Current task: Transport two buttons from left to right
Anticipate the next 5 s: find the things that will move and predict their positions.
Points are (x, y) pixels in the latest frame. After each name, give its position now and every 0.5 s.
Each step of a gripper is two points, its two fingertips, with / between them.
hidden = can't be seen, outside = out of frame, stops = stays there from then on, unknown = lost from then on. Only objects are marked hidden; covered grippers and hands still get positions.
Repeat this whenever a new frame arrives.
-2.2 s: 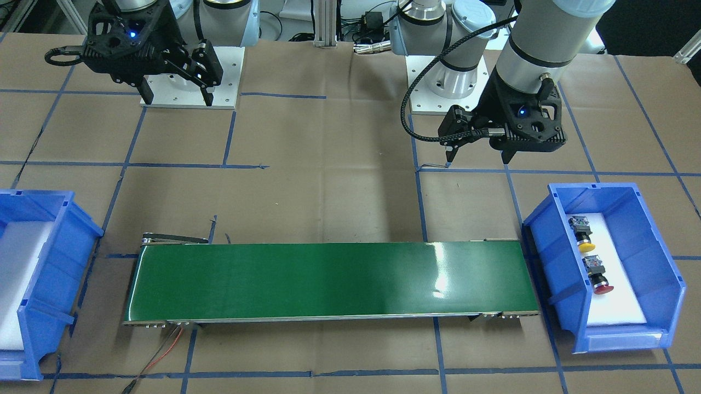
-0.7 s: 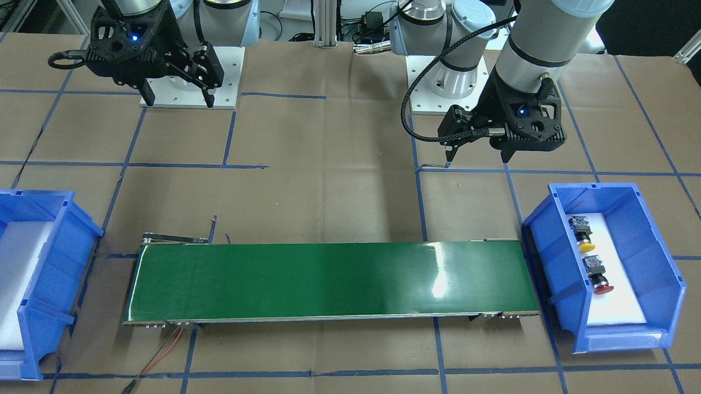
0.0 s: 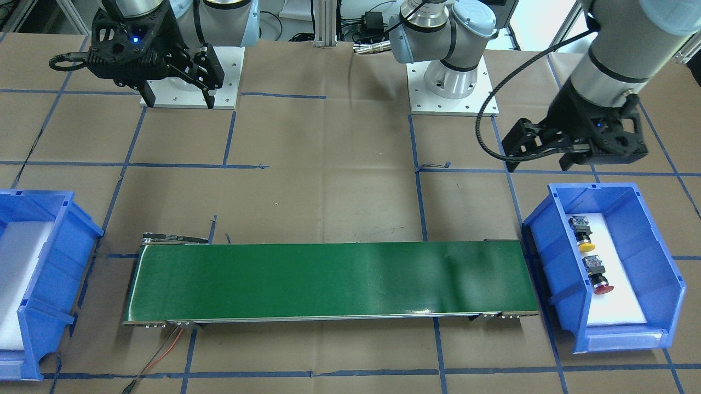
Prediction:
yellow push button: (582, 233) (582, 233) (582, 233) (582, 233) (582, 233) (582, 233) (582, 233) (583, 233) (583, 233) (597, 228) (618, 220)
robot's left gripper: (558, 167)/(509, 168) (638, 167)/(591, 166) (657, 173)/(613, 173) (650, 205)/(609, 205) (626, 224)/(587, 224) (609, 231)/(572, 231) (601, 233)/(566, 234) (594, 234)/(560, 235) (588, 236)/(570, 236) (600, 232)/(584, 232) (634, 218)/(617, 218)

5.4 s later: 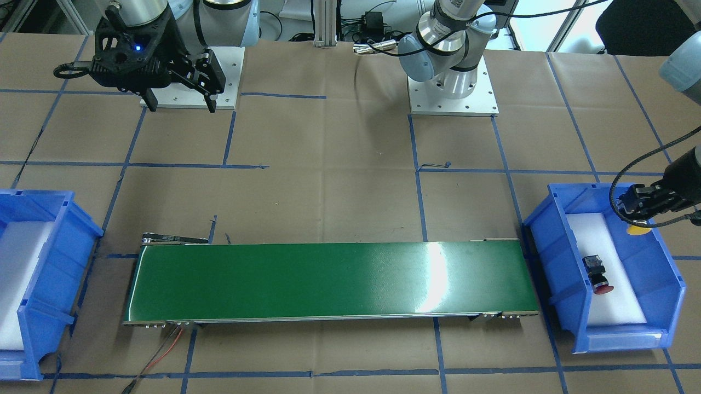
yellow push button: (634, 213) (590, 229) (546, 245) (514, 257) (500, 264) (486, 270) (473, 274) (463, 274) (452, 275) (441, 275) (432, 275)
robot's left gripper: (638, 221)/(620, 220) (604, 245)/(584, 244) (542, 253)/(522, 252) (509, 259)/(490, 259) (496, 268)/(478, 270) (493, 273)/(474, 275) (510, 270)/(470, 275) (529, 243)/(484, 248) (547, 218)/(499, 223) (589, 229)/(541, 231) (646, 232)/(600, 232)

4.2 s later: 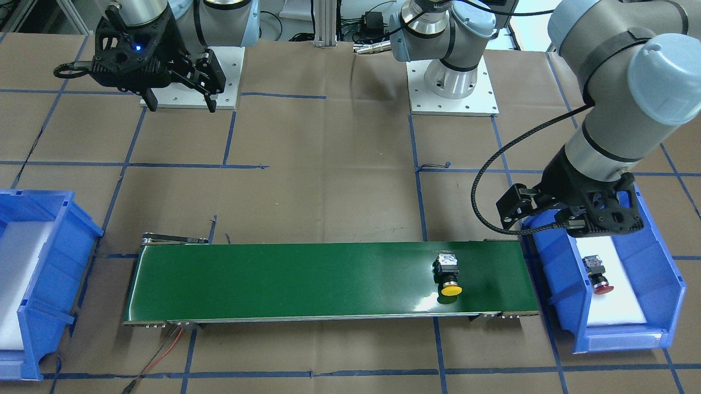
yellow push button: (447, 275) (437, 275) (428, 275) (419, 275) (409, 276) (399, 276) (391, 276) (383, 276) (371, 276) (359, 277) (348, 277)
red push button: (597, 274) (597, 274) (597, 274) (597, 274) (597, 274) (597, 274) (597, 274) (598, 273) (610, 259) (621, 245) (630, 234)
robot's left gripper: (555, 221)/(506, 225) (616, 231)/(569, 232) (660, 235)/(615, 234) (661, 246)/(618, 245) (644, 255)/(603, 255) (628, 271)/(589, 269) (619, 281)/(581, 279) (612, 283)/(583, 281) (605, 280)/(592, 279) (620, 264)/(606, 263) (644, 237)/(629, 236)

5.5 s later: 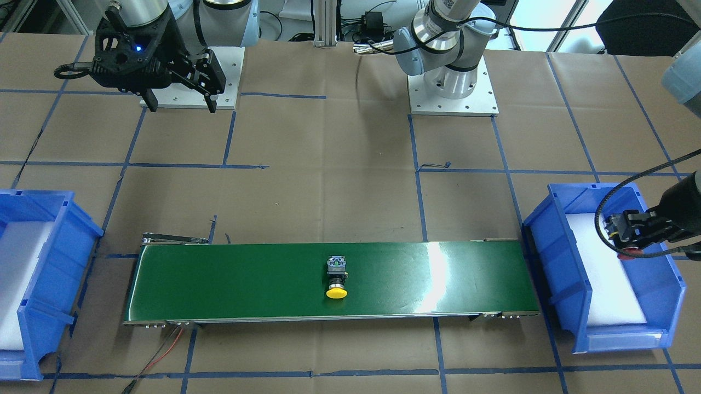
yellow push button: (336, 277) (325, 277) (315, 278) (303, 278) (292, 278) (280, 278) (268, 279) (256, 280) (245, 280) (234, 280) (221, 281)
red push button: (623, 238) (580, 245) (536, 252) (513, 261) (500, 272) (489, 279) (480, 280) (471, 280) (462, 280) (452, 280) (440, 280)
robot's left gripper: (634, 244)/(617, 243) (572, 253)/(556, 254) (535, 256)/(519, 257) (519, 266)/(504, 266) (503, 278)/(488, 277) (502, 286)/(487, 285) (506, 283)/(478, 282) (523, 273)/(479, 271) (527, 233)/(480, 232) (507, 184)/(457, 184) (505, 165)/(455, 165)
robot's right gripper: (212, 110)/(159, 109) (214, 123)/(161, 122) (214, 179)/(160, 177) (218, 227)/(165, 225) (245, 252)/(197, 254) (245, 260)/(199, 260) (245, 259)/(199, 259) (249, 268)/(205, 267) (249, 273)/(205, 272) (245, 274)/(202, 272) (238, 277)/(200, 274)

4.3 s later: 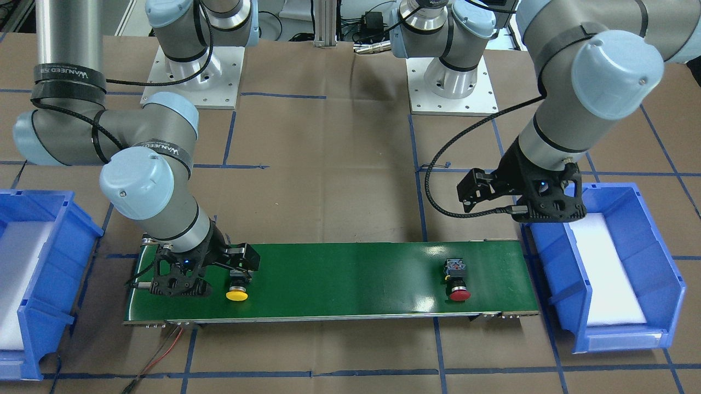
yellow push button: (238, 280) (225, 281) (195, 278) (113, 268) (32, 257) hidden hidden hidden (20, 242) (24, 243) (28, 244)
red push button: (456, 280) (444, 280) (432, 280) (420, 281) (408, 281) (397, 281) (385, 281) (373, 282) (366, 282) (356, 282) (345, 282)
robot's left gripper: (511, 197)/(463, 198) (504, 169)/(454, 169) stops
robot's right gripper: (248, 273)/(205, 272) (240, 276)/(198, 274) (230, 274)/(210, 272) (186, 267)/(166, 265) (63, 251)/(39, 251) outside (2, 239)/outside (32, 238)/(11, 240) (42, 239)/(23, 241) (46, 240)/(27, 242) (49, 239)/(14, 243)

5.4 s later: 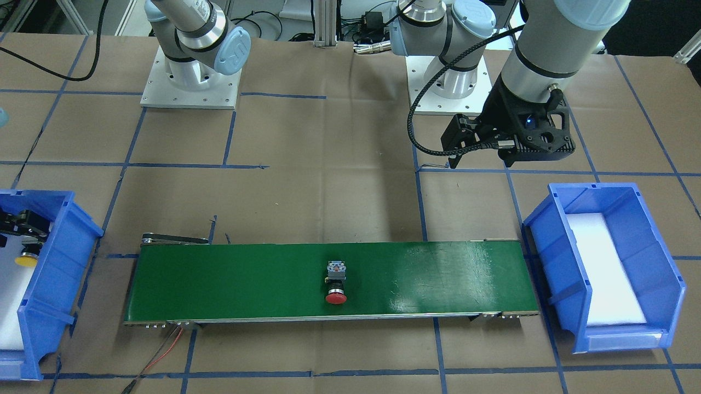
red push button: (336, 282) (324, 282) (310, 283) (295, 283) (284, 283) (274, 283) (262, 284) (251, 284) (239, 285) (228, 285) (217, 285)
robot's right gripper: (27, 237)/outside outside (57, 204)/(1, 196) (154, 204)/(97, 199) (191, 225)/(133, 224) (205, 247)/(152, 246) (216, 259)/(167, 258) (228, 271)/(182, 270) (231, 282)/(186, 279) (240, 283)/(197, 280) (236, 282)/(195, 278)

